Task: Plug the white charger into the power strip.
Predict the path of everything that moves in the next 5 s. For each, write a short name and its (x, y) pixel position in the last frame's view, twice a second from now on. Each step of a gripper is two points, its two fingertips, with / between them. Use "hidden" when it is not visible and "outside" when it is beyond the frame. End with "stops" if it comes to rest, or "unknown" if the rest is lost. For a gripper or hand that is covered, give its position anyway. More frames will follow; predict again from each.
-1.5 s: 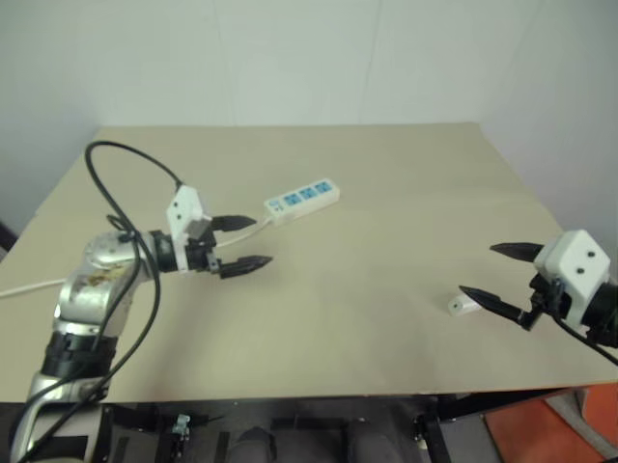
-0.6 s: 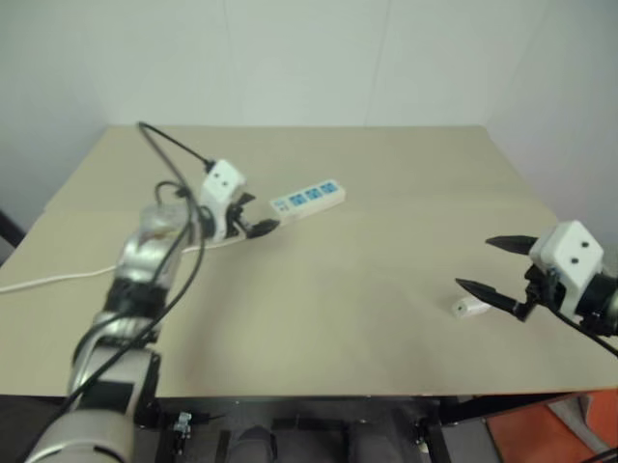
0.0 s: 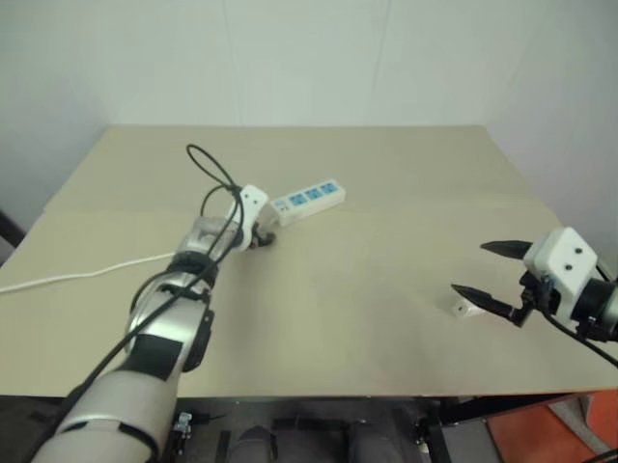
white power strip with blue sockets: (308, 202) (320, 233) (331, 264) (339, 281) (339, 281) (338, 279) (337, 276) (337, 276) (353, 312) stops
left gripper: (261, 230)/(274, 237) (266, 259)/(275, 266) (272, 289)/(277, 295) (278, 292)/(280, 303) (287, 252)/(297, 289) (306, 264)/(315, 299) (314, 264)/(322, 300) (308, 267)/(318, 297) (323, 290)/(324, 326) stops
right gripper: (480, 246)/(451, 285) (480, 247)/(451, 286) (480, 248)/(451, 287) (478, 247)/(448, 285) (474, 241)/(445, 278) (473, 242)/(443, 280) (471, 245)/(441, 282) (470, 238)/(440, 276) (477, 242)/(450, 283) (466, 284)/(476, 331) (458, 293)/(476, 336)

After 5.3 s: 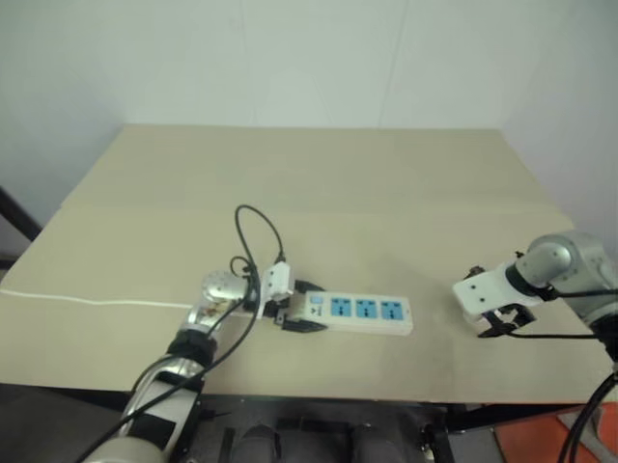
white charger: (480, 313) (480, 315) (450, 301) (384, 252) (342, 271) (337, 279) (337, 285) (341, 289) (346, 293) (343, 294) (339, 295)
right gripper: (460, 295)/(477, 337) (467, 313)/(477, 334) (438, 297)/(442, 317) (374, 242)/(367, 257) (332, 260)/(325, 276) (328, 269)/(321, 283) (329, 275)/(321, 289) (332, 279)/(326, 294) (337, 282)/(331, 298) (334, 283)/(328, 299) (331, 284)/(326, 301)

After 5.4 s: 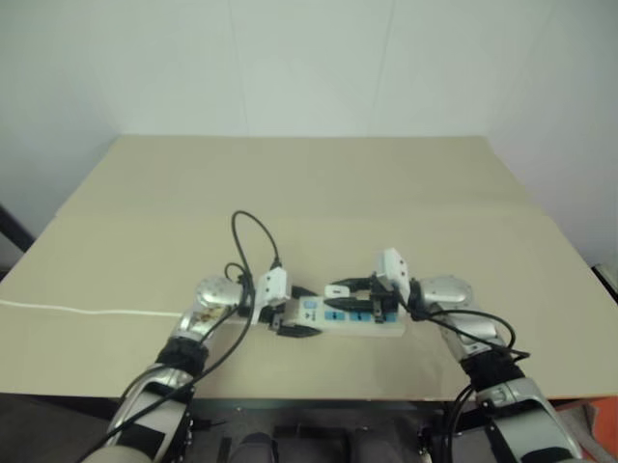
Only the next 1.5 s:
left gripper: (319, 295)/(323, 332) (315, 295)/(320, 332) (306, 286)/(306, 327) (295, 275)/(289, 321)
right gripper: (329, 285)/(323, 302) (324, 284)/(319, 318) (364, 283)/(357, 322) (415, 282)/(405, 322)

